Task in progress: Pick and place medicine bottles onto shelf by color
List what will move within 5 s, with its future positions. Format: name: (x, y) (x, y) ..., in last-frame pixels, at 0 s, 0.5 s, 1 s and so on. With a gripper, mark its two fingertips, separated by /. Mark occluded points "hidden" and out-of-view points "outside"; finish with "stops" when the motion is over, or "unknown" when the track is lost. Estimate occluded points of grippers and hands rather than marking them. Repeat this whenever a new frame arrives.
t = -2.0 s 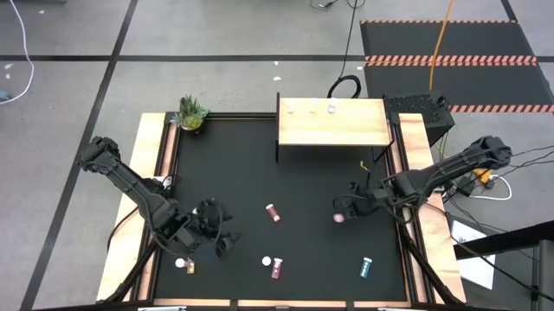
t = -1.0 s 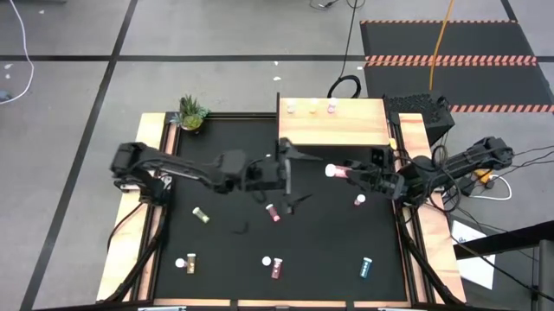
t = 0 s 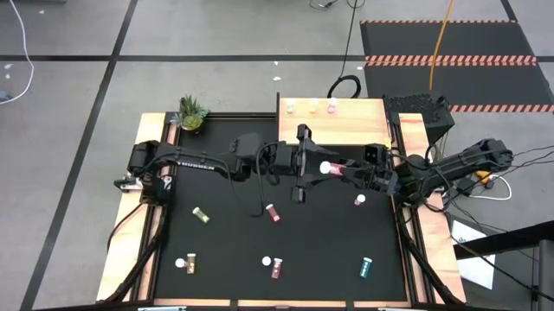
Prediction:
red bottle with white cap: (332, 168) (336, 166) (333, 163) (333, 163) (318, 158) (303, 157) (291, 168) (286, 173) (285, 173) (284, 172) (283, 166)
robot's left gripper: (339, 157)/(338, 177) (339, 159)/(338, 174) (339, 160)/(338, 171) (339, 160)/(338, 170) (319, 153)/(320, 163) (303, 155)/(303, 164) (292, 167)/(293, 175) (288, 169)/(288, 177) (287, 170)/(287, 178) (287, 168)/(287, 176) (286, 162)/(287, 171)
robot's right gripper: (343, 168)/(336, 166) (346, 167)/(339, 165) (344, 164)/(337, 162) (346, 165)/(337, 162) (335, 168)/(329, 162) (331, 160)/(329, 152) (296, 176)/(296, 159) (284, 180)/(283, 163) (282, 177)/(282, 164) (282, 175)/(282, 166) (282, 171)/(282, 163)

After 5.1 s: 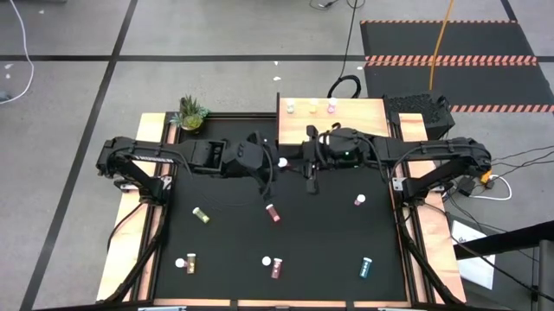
red bottle with white cap: (283, 164) (307, 138) (346, 102) (352, 99) (357, 96) (356, 97) (355, 100) (355, 102) stops
robot's left gripper: (285, 158)/(288, 169) (276, 142)/(284, 167) (256, 123)/(265, 141) (245, 83)/(255, 101) (241, 59)/(250, 76) stops
robot's right gripper: (283, 167)/(283, 160) (310, 137)/(312, 130) (344, 101)/(349, 97) (352, 97)/(358, 95) (358, 91)/(364, 90) (353, 94)/(359, 92) (353, 97)/(359, 96) stops

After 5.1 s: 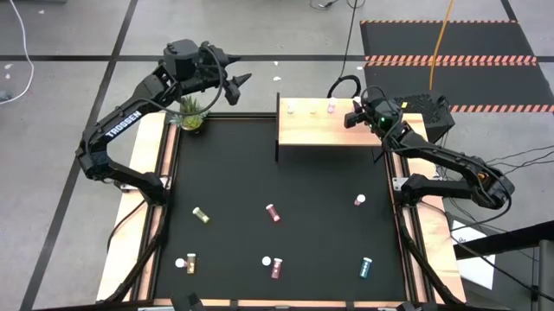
robot's left gripper: (242, 59)/(252, 75) (242, 59)/(252, 75) (243, 60)/(253, 77) (241, 60)/(252, 76) (231, 63)/(242, 77) (242, 115)/(253, 129) (232, 143)/(245, 157) (205, 177)/(220, 186) (248, 225)/(249, 243) (261, 249)/(256, 266) (269, 253)/(264, 270)
robot's right gripper: (353, 101)/(359, 99) (353, 101)/(360, 99) (353, 100)/(362, 97) (362, 94)/(371, 91) (353, 92)/(362, 85) (322, 151)/(326, 140) (313, 208)/(314, 197) (295, 208)/(297, 202) (297, 214)/(299, 208) (296, 219)/(298, 213) (296, 220)/(298, 213)

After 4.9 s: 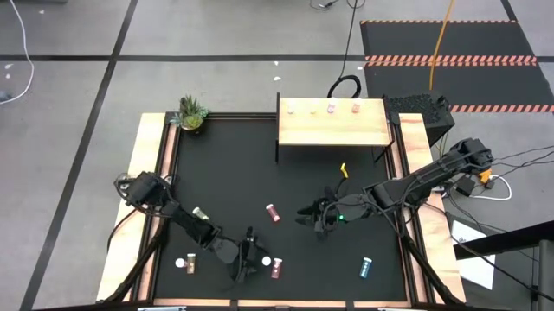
blue bottle with white cap: (267, 261) (268, 258) (268, 257) (268, 256) (268, 256) (270, 246) (277, 200) (284, 154) (289, 117) stops
robot's left gripper: (269, 254)/(264, 271) (270, 255)/(267, 263) (270, 253)/(267, 265) (271, 248)/(266, 263) (271, 252)/(268, 262) (270, 253)/(268, 260) (272, 220)/(272, 228) (280, 138)/(283, 145) (292, 112)/(295, 118) stops
robot's right gripper: (296, 220)/(298, 214) (297, 222)/(298, 215) (297, 222)/(298, 215) (297, 222)/(298, 215) (297, 223)/(298, 217) (297, 223)/(298, 217) (301, 214)/(302, 207) (316, 190)/(318, 182) (325, 173)/(327, 165) stops

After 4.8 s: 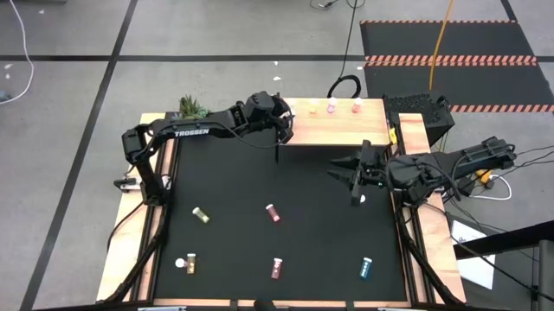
yellow-green bottle with white cap: (201, 214) (201, 214) (201, 214) (201, 214) (201, 214) hidden hidden hidden hidden (206, 207) (217, 202)
robot's left gripper: (290, 111)/(294, 116) (290, 110)/(294, 116) (290, 109)/(294, 115) (275, 115)/(283, 128) (212, 159)/(225, 164) (194, 198)/(213, 197) (201, 222)/(219, 216) (197, 218)/(211, 213) (202, 218)/(208, 216) (202, 215)/(208, 214) (216, 209)/(221, 210)
robot's right gripper: (328, 171)/(330, 163) (329, 171)/(331, 163) (329, 171)/(331, 164) (326, 174)/(328, 166) (308, 166)/(310, 158) (305, 169)/(309, 163) stops

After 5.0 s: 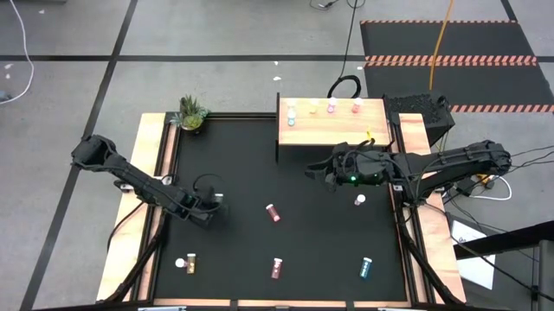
yellow-green bottle with white cap: (217, 202) (250, 204) (265, 200) (275, 200) (276, 198) (277, 196) (276, 193) (286, 172) (308, 133) (316, 118) (315, 118)
robot's left gripper: (216, 209)/(221, 210) (257, 210)/(258, 215) (268, 202)/(268, 209) (279, 201)/(279, 209) (280, 199)/(279, 207) (280, 198)/(279, 206) (280, 194)/(280, 202) (276, 186)/(279, 204) (273, 188)/(277, 203) (272, 185)/(277, 200) (272, 183)/(277, 198)
robot's right gripper: (305, 172)/(308, 167) (294, 187)/(296, 181) (280, 199)/(280, 185) (279, 204)/(277, 186) (279, 203)/(277, 188) (278, 198)/(277, 188) (278, 194)/(277, 188) (286, 173)/(286, 166) (314, 119)/(318, 114) (314, 117)/(318, 112) (311, 114)/(315, 110)

